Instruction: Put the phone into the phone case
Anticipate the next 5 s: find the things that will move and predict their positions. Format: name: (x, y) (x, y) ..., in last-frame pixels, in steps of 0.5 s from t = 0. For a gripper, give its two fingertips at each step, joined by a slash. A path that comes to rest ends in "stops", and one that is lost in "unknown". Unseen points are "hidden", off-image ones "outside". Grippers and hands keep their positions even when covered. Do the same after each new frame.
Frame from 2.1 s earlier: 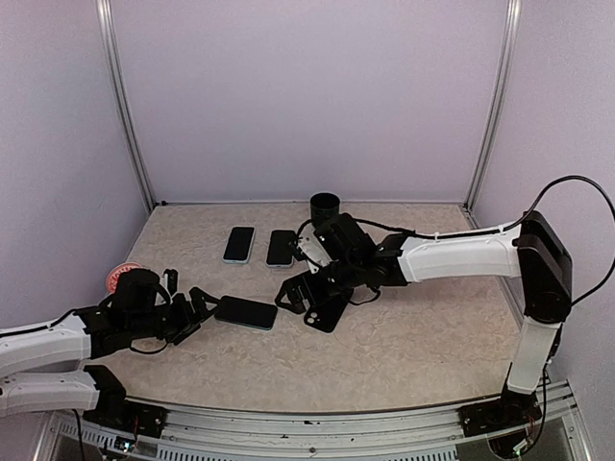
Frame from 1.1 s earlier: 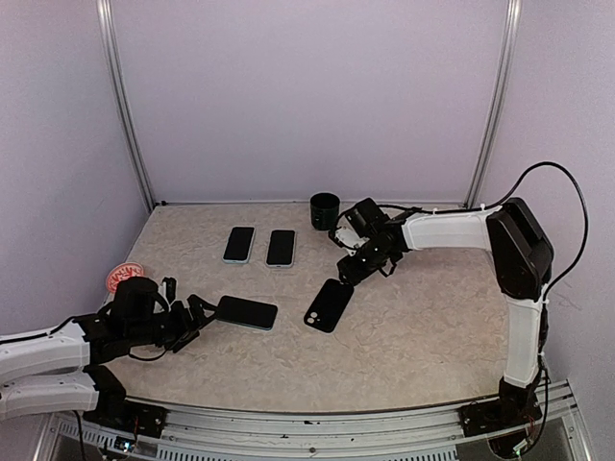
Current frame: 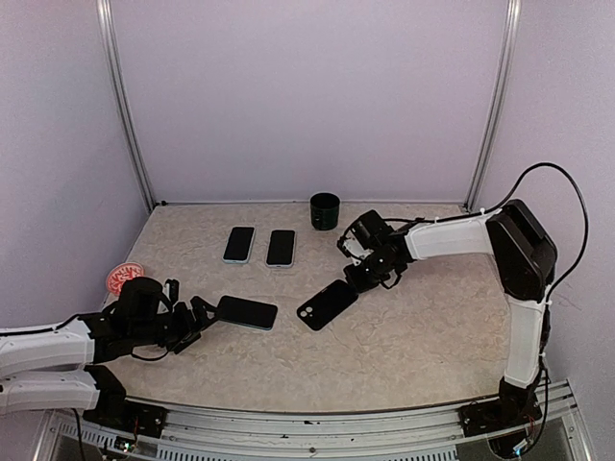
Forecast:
black phone case: (328, 304) (327, 316) stops
robot's left gripper: (200, 333)/(222, 313) (201, 332)/(223, 312) (201, 329)/(222, 309) (196, 319)/(220, 299) (199, 317)/(224, 297) (204, 308)/(228, 288) stops
robot's right gripper: (351, 287)/(352, 287) (357, 308)/(361, 309) (326, 296)/(355, 288) (312, 322)/(334, 291) (276, 323)/(286, 285) (252, 325)/(258, 289) (252, 322)/(262, 292) (253, 328)/(263, 298) (253, 328)/(262, 299) (254, 325)/(261, 303) (261, 330)/(267, 308)

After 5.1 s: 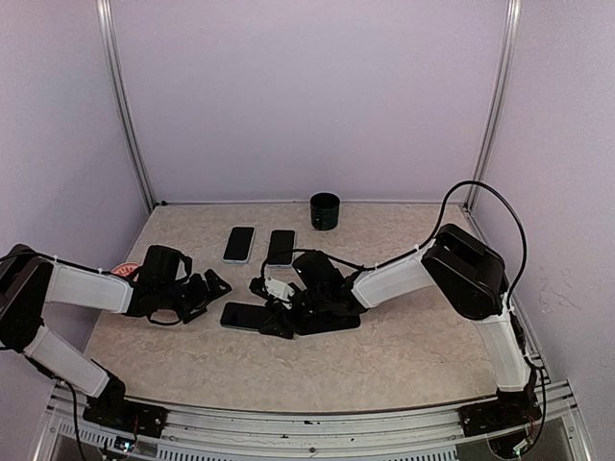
black smartphone: (251, 318) (253, 319) (254, 318) (254, 314) (253, 310) (250, 302) (245, 291) (244, 282) (250, 281) (257, 278) (264, 278)
robot's left gripper: (206, 307)/(229, 288) (212, 310)/(232, 292) (222, 316)/(238, 299) (230, 313)/(239, 300) (235, 308)/(237, 304) (238, 306)/(239, 304) (230, 290)/(231, 289) (220, 276)/(221, 275) (228, 277)/(228, 276) (235, 276)/(236, 276) (245, 278)/(246, 277)
robot's right gripper: (261, 331)/(267, 308) (264, 333)/(270, 310) (263, 330)/(270, 307) (264, 328)/(270, 305) (262, 326)/(268, 302) (263, 330)/(271, 299) (263, 287)/(278, 254) (290, 281)/(294, 273) (295, 276)/(293, 276) (282, 283)/(278, 286) (280, 276)/(274, 282)

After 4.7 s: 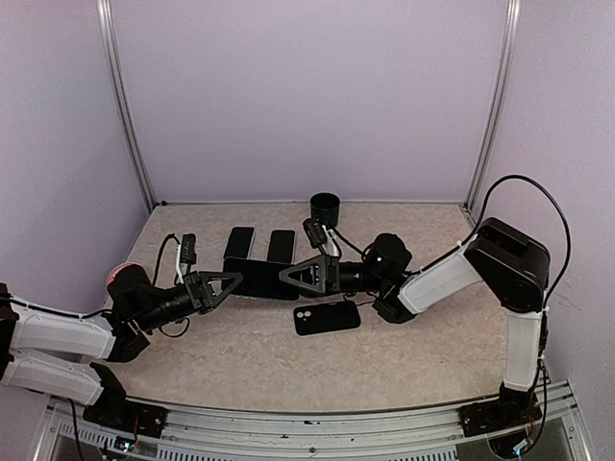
black smartphone: (260, 279) (267, 278) (270, 278) (271, 279) (282, 276) (306, 278) (320, 298) (329, 312) stops
robot's left gripper: (241, 277)/(241, 276) (249, 275)/(249, 275) (250, 275)/(250, 275) (249, 277)/(250, 274) (243, 279)/(249, 271) (238, 289)/(250, 279) (246, 301)/(262, 290) (260, 310)/(278, 296) (272, 316)/(290, 302) (280, 325)/(299, 312) (290, 324)/(309, 311)
robot's right gripper: (280, 277)/(274, 281) (279, 274)/(274, 280) (277, 279)/(276, 280) (277, 282)/(277, 282) (290, 275)/(290, 275) (313, 277)/(313, 277) (327, 292)/(328, 293) (332, 306)/(333, 307) (333, 305)/(334, 306) (331, 307)/(332, 308) (331, 310)/(332, 311)

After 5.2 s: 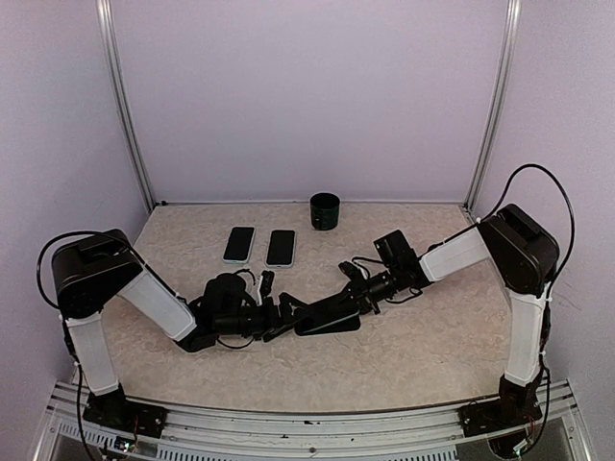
black smartphone: (329, 311) (328, 312) (327, 313) (324, 315) (322, 317) (320, 320) (317, 322) stops
black phone case: (327, 319) (326, 318) (325, 319) (323, 321) (321, 323) (319, 326) (315, 327) (312, 328) stops
robot's left gripper: (293, 325)/(312, 311) (294, 325)/(312, 310) (293, 324)/(312, 310) (289, 327)/(309, 313) (288, 328)/(308, 314) (293, 333)/(309, 319) (294, 335)/(307, 322) (296, 335)/(305, 325) (296, 336)/(301, 330) (299, 331)/(302, 327) (300, 328)/(302, 325)
robot's right gripper: (330, 310)/(331, 312) (328, 311)/(329, 312) (327, 312)/(328, 314) (326, 318)/(326, 320) (324, 315)/(324, 316) (322, 319)/(323, 320) (320, 320)/(320, 322) (315, 320)/(315, 321) (315, 322)/(316, 324) (316, 318)/(320, 322) (316, 316)/(322, 321)

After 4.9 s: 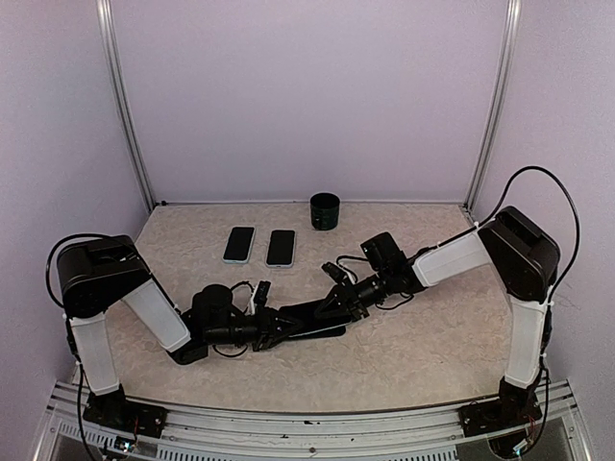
black smartphone: (315, 318) (315, 319) (312, 321) (311, 319) (311, 312) (313, 304) (320, 303) (321, 300) (321, 299) (318, 302) (314, 307)
black phone case: (311, 324) (310, 325) (311, 325) (311, 322) (311, 315) (313, 305) (320, 303) (321, 300) (321, 299) (318, 302) (314, 306)
robot's left gripper: (300, 329)/(302, 325) (301, 328)/(303, 325) (300, 329)/(301, 327) (298, 330)/(300, 328) (298, 322)/(299, 321) (297, 313)/(298, 313) (302, 312)/(302, 312) (301, 308)/(300, 308) (302, 309)/(301, 310) (301, 310)/(300, 310) (302, 305)/(300, 307)
robot's right gripper: (316, 316)/(322, 321) (317, 317)/(324, 323) (321, 312)/(333, 319) (333, 308)/(346, 314) (350, 284)/(373, 284) (359, 285)/(379, 282) (360, 287)/(361, 282) (357, 301)/(346, 294) (349, 305)/(341, 302) (343, 304)/(340, 304) (335, 308)/(334, 307)

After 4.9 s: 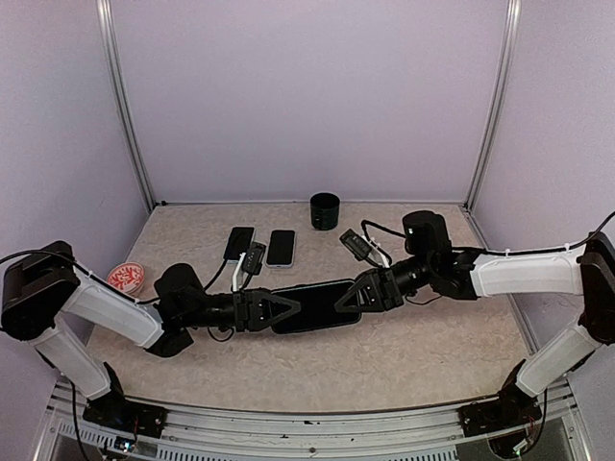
black smartphone: (314, 307) (315, 308) (315, 312) (310, 324) (305, 337) (302, 331) (292, 316) (286, 304) (289, 303) (291, 307) (291, 307)
black phone case: (314, 306) (315, 307) (315, 311) (310, 323) (305, 336) (302, 330) (292, 316) (286, 304) (289, 303) (291, 307) (291, 307)
robot's left gripper: (302, 305)/(300, 307) (303, 307)/(302, 307) (304, 311)/(304, 312) (293, 317)/(294, 319) (295, 331)/(295, 333) (294, 327)/(295, 329) (280, 313)/(280, 316) (272, 298)/(273, 300) (276, 299)/(276, 301) (279, 305)/(279, 306) (279, 305)/(279, 306)
robot's right gripper: (336, 308)/(334, 307) (334, 307)/(334, 306) (334, 307)/(337, 300) (339, 318)/(340, 309) (333, 336)/(333, 335) (330, 337)/(331, 326) (346, 305)/(349, 298) (337, 307)/(335, 303) (324, 310)/(322, 307) (320, 314)/(320, 313) (320, 313)/(320, 312)

